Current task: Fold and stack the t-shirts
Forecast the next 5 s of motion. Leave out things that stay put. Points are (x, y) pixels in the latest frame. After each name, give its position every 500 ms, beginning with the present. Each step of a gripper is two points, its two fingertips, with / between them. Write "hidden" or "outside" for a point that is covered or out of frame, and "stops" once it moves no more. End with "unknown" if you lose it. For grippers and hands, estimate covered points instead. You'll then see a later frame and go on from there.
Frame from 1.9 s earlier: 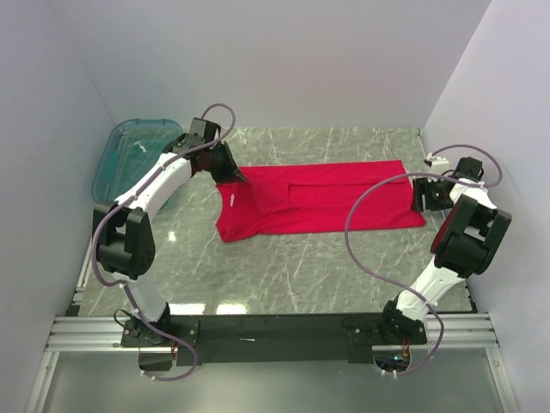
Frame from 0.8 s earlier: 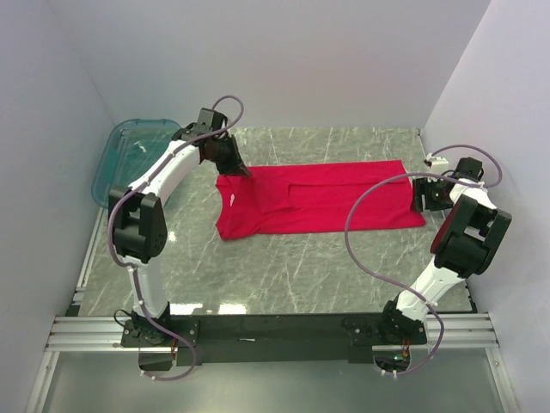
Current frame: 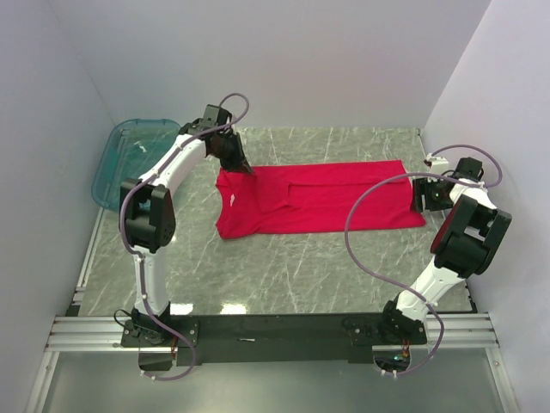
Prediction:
robot's left gripper: (252, 172)/(252, 172) (253, 170)/(253, 170) (255, 168)/(255, 168) (248, 158)/(261, 152) (161, 159)/(187, 151) (163, 205)/(190, 197) (162, 205)/(189, 197) (162, 205)/(189, 197) (162, 205)/(189, 197) (164, 205)/(191, 197) (215, 250)/(229, 238)
robot's right gripper: (411, 208)/(429, 206) (411, 208)/(429, 206) (411, 208)/(429, 206) (402, 212)/(420, 208) (298, 229)/(300, 210) (262, 215)/(266, 199) (264, 215)/(268, 200) (268, 209)/(269, 203) (275, 196)/(275, 196) (306, 173)/(323, 157) (335, 242)/(339, 218)

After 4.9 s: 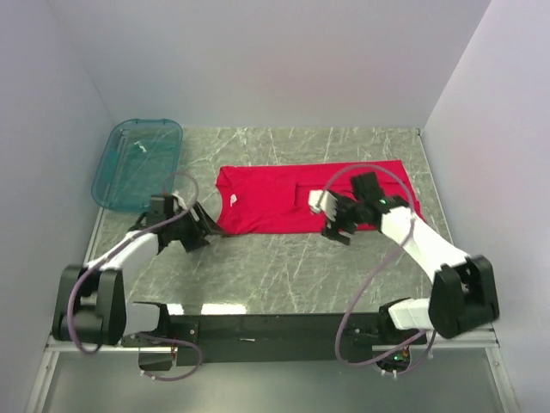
red t-shirt: (318, 198) (318, 198) (310, 197) (300, 197) (299, 197) (299, 197) (299, 197) (299, 200) (301, 220) (302, 230) (302, 230)
robot's left gripper: (209, 242)/(223, 230) (228, 242)/(239, 228) (215, 225)/(218, 222) (205, 195)/(219, 184) (184, 185)/(204, 173) (169, 207)/(193, 194) (195, 235)/(212, 221) (197, 237)/(213, 222) (197, 238)/(213, 224) (199, 244)/(215, 228) (200, 245)/(214, 229)
robot's right gripper: (328, 237)/(332, 213) (372, 235)/(382, 213) (370, 240)/(380, 218) (350, 269)/(350, 245) (347, 251)/(351, 229) (351, 238)/(352, 232) (353, 253)/(353, 252) (351, 237)/(352, 231) (346, 254)/(346, 254) (321, 254)/(323, 240) (308, 200)/(316, 195)

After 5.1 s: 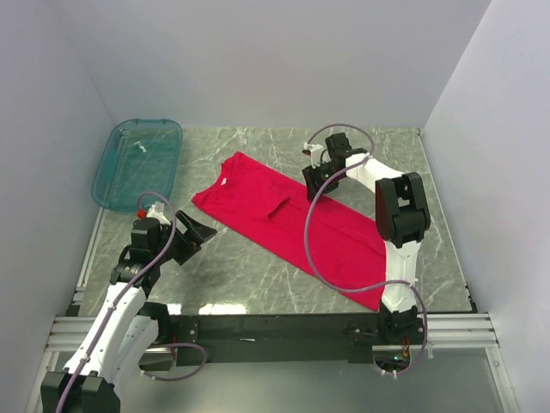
red t-shirt: (302, 230) (302, 230) (302, 229) (332, 210) (336, 207) (330, 207) (314, 207) (285, 205) stops
robot's left gripper: (200, 247)/(215, 231) (201, 246)/(216, 231) (202, 248)/(216, 232) (204, 247)/(218, 231) (244, 226)/(258, 213) (262, 192)/(267, 186) (233, 180)/(233, 180) (206, 166)/(216, 158) (265, 198)/(281, 204) (297, 271)/(309, 287) (309, 280)/(319, 297)
robot's right gripper: (308, 200)/(317, 195) (311, 196)/(320, 190) (314, 196)/(314, 196) (352, 173)/(356, 173) (361, 188)/(376, 185) (355, 207)/(370, 201) (355, 208)/(370, 201) (355, 219)/(367, 208) (365, 262)/(366, 235) (379, 239)/(383, 216) (380, 242)/(384, 220)

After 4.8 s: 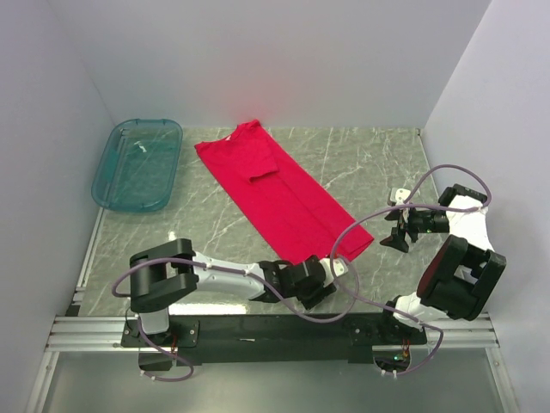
red t-shirt: (285, 205) (285, 205) (286, 212) (285, 218) (285, 219) (285, 220) (281, 214) (276, 206) (272, 200) (269, 196) (268, 196)
robot's left gripper: (311, 280)/(320, 297) (312, 275)/(316, 282) (311, 294)/(311, 294) (314, 316)/(314, 316) (314, 317)/(314, 317) (311, 317)/(311, 317) (300, 300)/(300, 300) (281, 250)/(281, 250) (254, 219)/(254, 219) (251, 212)/(251, 212) (250, 213)/(250, 213)
robot's right gripper: (380, 242)/(385, 220) (379, 244)/(383, 222) (378, 265)/(380, 242) (373, 287)/(368, 265) (373, 287)/(369, 273) (370, 276)/(370, 274) (364, 260)/(364, 260) (333, 221)/(333, 221) (306, 182)/(306, 182) (300, 174)/(300, 174) (299, 174)/(299, 174)

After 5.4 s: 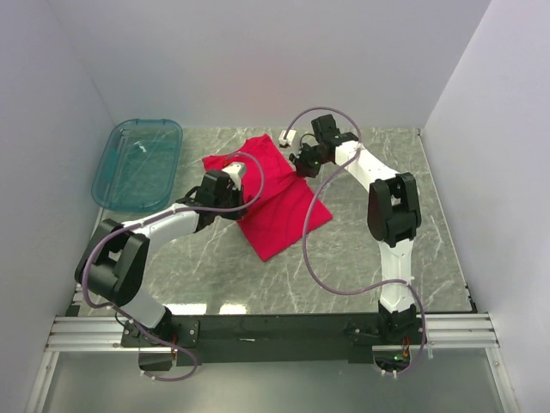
red t-shirt: (267, 195) (267, 195) (266, 194) (266, 194) (266, 194) (266, 194) (275, 206) (279, 211) stops
robot's left gripper: (247, 211)/(247, 211) (243, 208)/(243, 208) (241, 206)/(241, 206) (213, 180)/(237, 181) (224, 232)/(243, 233) (235, 255)/(254, 253) (232, 250)/(249, 246) (239, 229)/(259, 240) (220, 221)/(243, 235) (223, 229)/(238, 224) (235, 227)/(245, 222)
robot's right gripper: (297, 175)/(297, 175) (296, 170)/(296, 170) (294, 172)/(295, 171) (293, 171)/(302, 158) (314, 194)/(320, 183) (314, 207)/(325, 203) (320, 228)/(320, 228) (328, 234)/(341, 220) (325, 225)/(329, 214) (310, 200)/(319, 197) (308, 199)/(317, 197)

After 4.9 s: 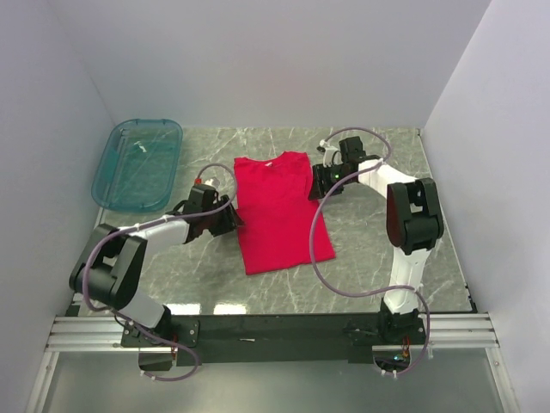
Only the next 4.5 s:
robot's left gripper: (233, 228)/(244, 224) (235, 224)/(244, 220) (233, 221)/(243, 217) (239, 218)/(240, 217) (242, 214)/(243, 214) (245, 209)/(245, 209) (245, 205)/(245, 205) (237, 205)/(246, 202) (249, 206)/(262, 217) (250, 258)/(255, 278)
robot's right gripper: (308, 199)/(317, 197) (307, 199)/(315, 198) (307, 198)/(314, 197) (310, 199)/(310, 199) (315, 198)/(315, 198) (319, 192)/(319, 192) (322, 189)/(322, 189) (319, 188)/(327, 189) (335, 229)/(335, 213) (335, 254)/(331, 237)

